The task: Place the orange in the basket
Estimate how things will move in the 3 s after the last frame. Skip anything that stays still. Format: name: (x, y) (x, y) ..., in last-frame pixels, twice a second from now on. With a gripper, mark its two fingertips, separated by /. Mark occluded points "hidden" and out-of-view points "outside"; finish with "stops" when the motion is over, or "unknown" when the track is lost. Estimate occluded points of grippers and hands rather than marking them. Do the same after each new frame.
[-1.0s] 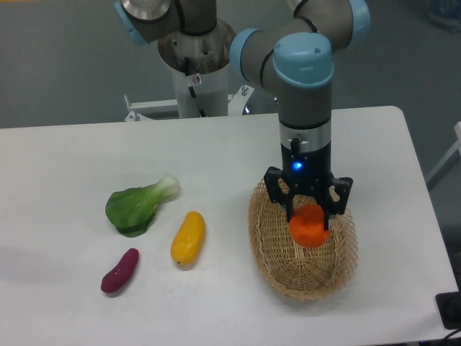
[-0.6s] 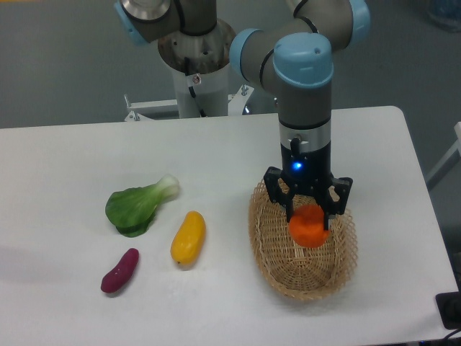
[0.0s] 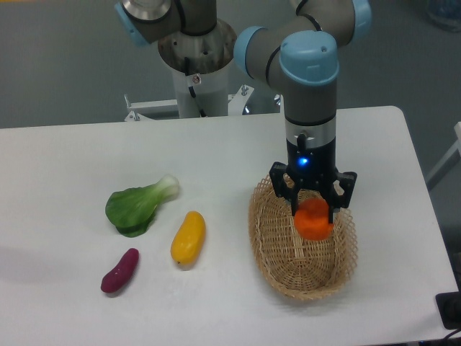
orange: (314, 219) (326, 208) (307, 205) (297, 207) stops
gripper: (330, 218)/(298, 212) (343, 208)/(313, 200) (321, 206)/(295, 197) (309, 209)/(283, 200) (319, 210)/(282, 197) (342, 213)/(302, 201) (364, 188)/(321, 174)

